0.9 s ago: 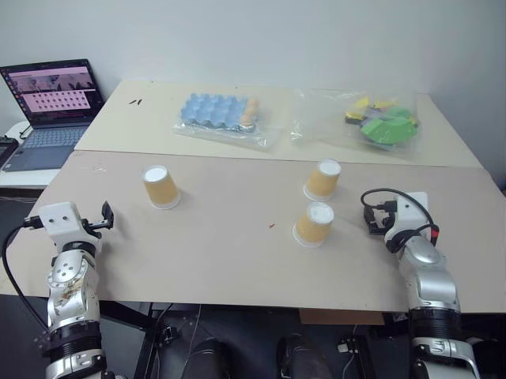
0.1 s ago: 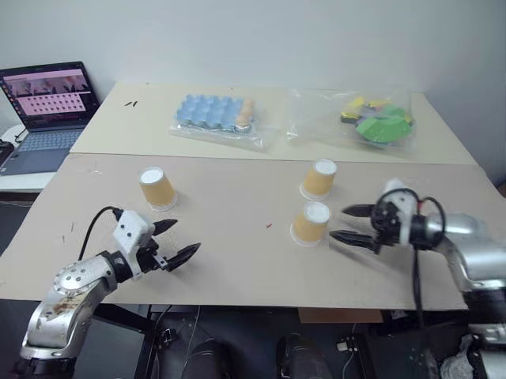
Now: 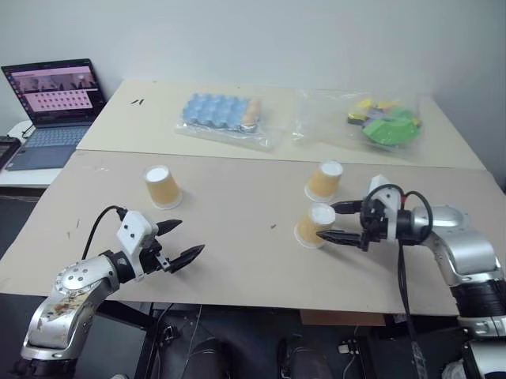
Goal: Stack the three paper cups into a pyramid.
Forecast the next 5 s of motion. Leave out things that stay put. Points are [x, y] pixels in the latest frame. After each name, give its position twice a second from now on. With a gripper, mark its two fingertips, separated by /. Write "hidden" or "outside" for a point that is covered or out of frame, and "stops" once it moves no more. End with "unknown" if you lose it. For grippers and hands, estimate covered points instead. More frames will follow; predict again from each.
tan paper cup: [314, 225] [282, 222] [250, 220] [239, 217] [240, 216] [240, 216] [240, 216] [240, 216] [239, 215] [235, 215] [235, 215]
tan paper cup: [323, 181] [323, 181] [323, 181] [323, 181] [323, 181] [323, 181] [323, 178] [317, 182] [286, 211] [270, 218] [271, 218]
left gripper: [183, 221]/[205, 245] [184, 222]/[206, 245] [185, 223]/[207, 246] [187, 224]/[210, 247] [191, 220]/[213, 245] [195, 214]/[217, 241] [195, 212]/[217, 239] [193, 215]/[216, 241] [192, 215]/[215, 242] [187, 210]/[211, 236] [172, 192]/[198, 214]
right gripper: [315, 233]/[328, 207] [278, 230]/[290, 203] [240, 226]/[252, 200] [231, 220]/[240, 193] [298, 209]/[317, 191] [318, 180]/[345, 167] [313, 169]/[340, 157] [306, 177]/[328, 160] [277, 210]/[291, 189] [262, 216]/[275, 192] [269, 205]/[283, 177]

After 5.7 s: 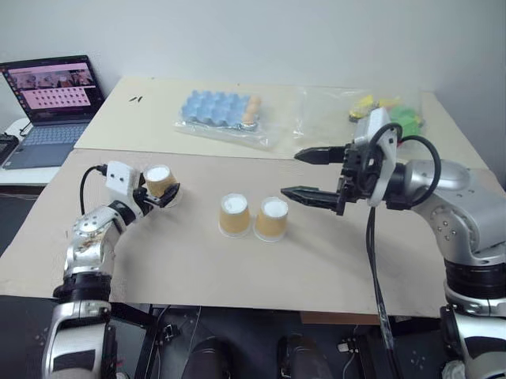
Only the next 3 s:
tan paper cup: [161, 187] [191, 181] [226, 174] [248, 177] [263, 186] [265, 190] [265, 190]
left gripper: [150, 168]/[179, 183] [187, 160]/[210, 176] [229, 152]/[245, 173] [254, 156]/[267, 181] [270, 163]/[282, 191] [250, 149]/[264, 178] [135, 90]/[169, 95]
right gripper: [280, 190]/[293, 156] [279, 199]/[293, 166] [280, 203]/[294, 172] [284, 203]/[299, 173] [285, 201]/[302, 171] [286, 199]/[303, 170] [289, 195]/[308, 168]

